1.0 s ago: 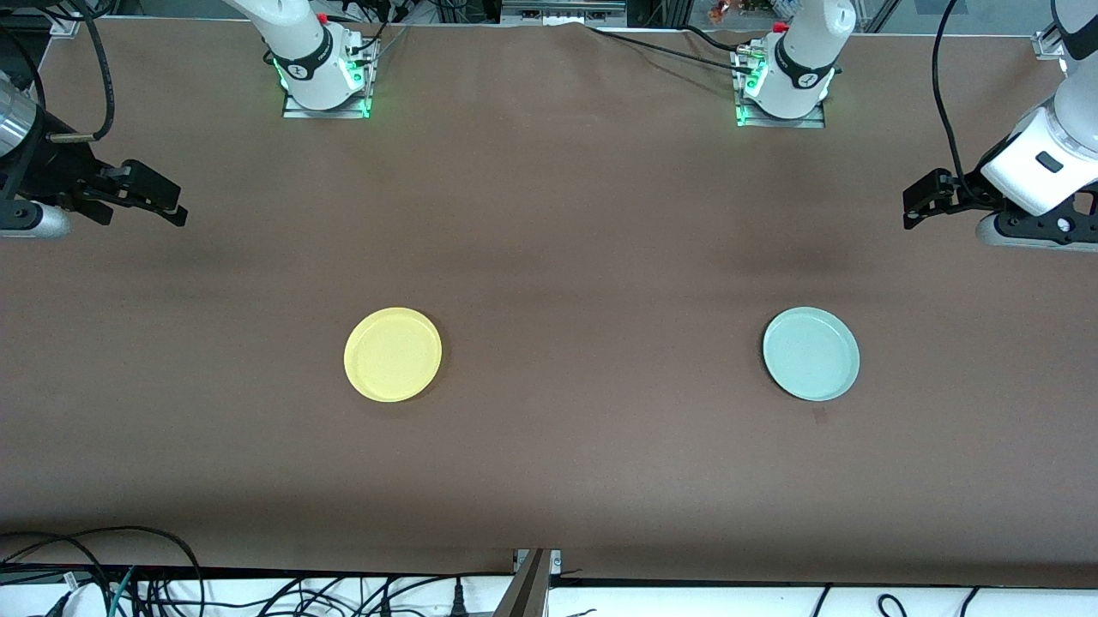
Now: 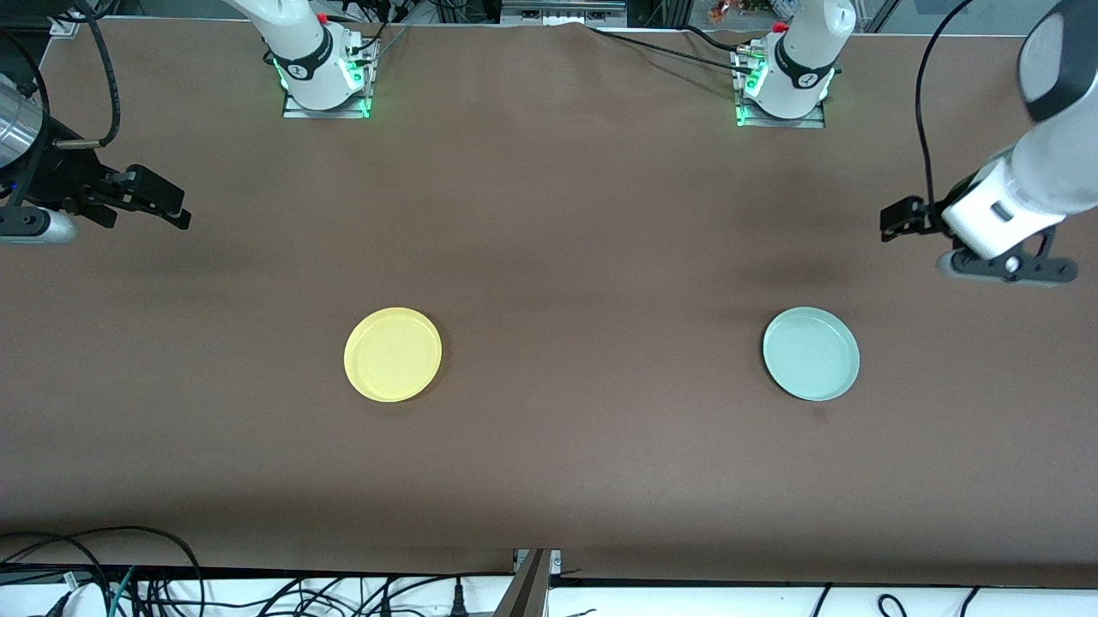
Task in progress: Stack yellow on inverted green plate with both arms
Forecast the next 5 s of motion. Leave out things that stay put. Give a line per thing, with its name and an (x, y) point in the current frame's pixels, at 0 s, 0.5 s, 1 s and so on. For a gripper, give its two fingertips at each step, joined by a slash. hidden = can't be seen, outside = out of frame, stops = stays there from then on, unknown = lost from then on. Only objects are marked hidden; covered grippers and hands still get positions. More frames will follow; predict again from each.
pale green plate: (810, 353) (810, 353) (810, 353) (810, 353) (809, 355) (816, 358) (784, 348) (733, 327) (695, 309) (656, 291) (646, 289)
robot's left gripper: (886, 234)/(951, 240) (874, 322)/(926, 347) (845, 360)/(885, 390) (827, 364)/(862, 394) (835, 377)/(845, 386) (855, 393)/(856, 394) (824, 379)/(825, 380) (733, 336)/(734, 337) (698, 309)/(698, 310) (619, 283)/(635, 287) (562, 271)/(605, 279)
robot's right gripper: (117, 221)/(184, 223) (116, 222)/(183, 224) (120, 225)/(186, 228) (120, 226)/(186, 230) (119, 223)/(185, 224) (168, 259)/(229, 256) (260, 332)/(311, 329) (307, 359)/(347, 357) (329, 357)/(357, 356) (334, 357)/(353, 356) (342, 356)/(346, 356)

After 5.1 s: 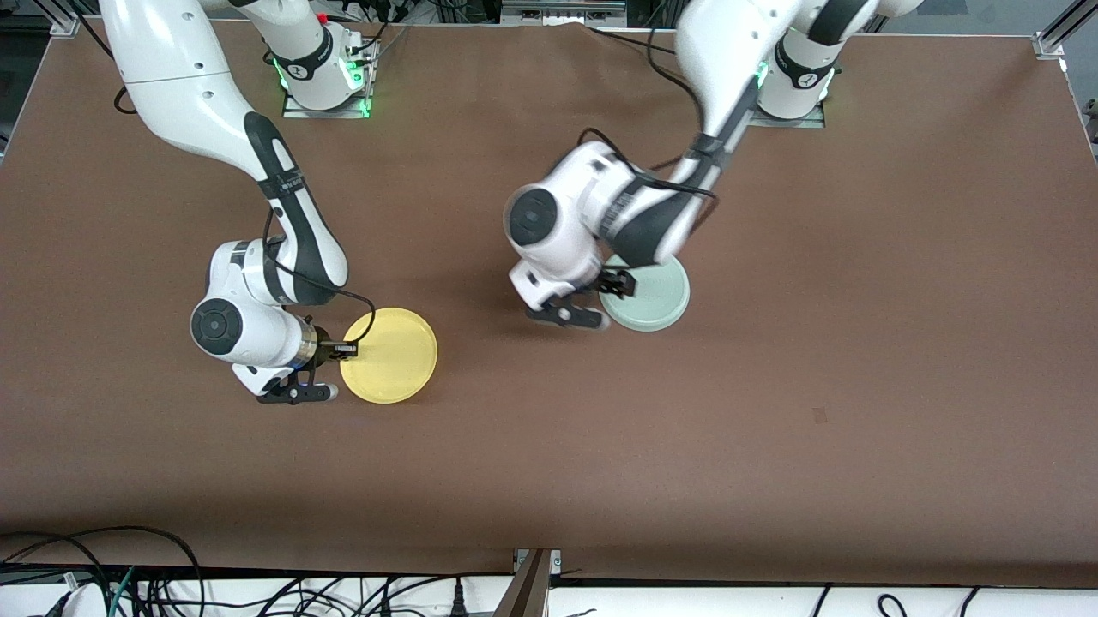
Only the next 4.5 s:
yellow plate: (388, 355) (408, 363) (545, 340) (637, 291) (648, 284) stops
robot's left gripper: (573, 284)/(619, 290) (697, 332)/(756, 325) (833, 301)/(901, 296) (918, 248)/(991, 253) (908, 230)/(977, 234) (895, 221)/(965, 225) (900, 218)/(970, 221) stops
robot's right gripper: (343, 356)/(344, 356) (357, 360)/(358, 360) (495, 331)/(497, 332) (594, 273)/(595, 274) (604, 272)/(606, 273) (602, 275)/(608, 276) (547, 298)/(586, 308) (395, 287)/(447, 303) (216, 223)/(266, 239) (142, 209)/(204, 213)

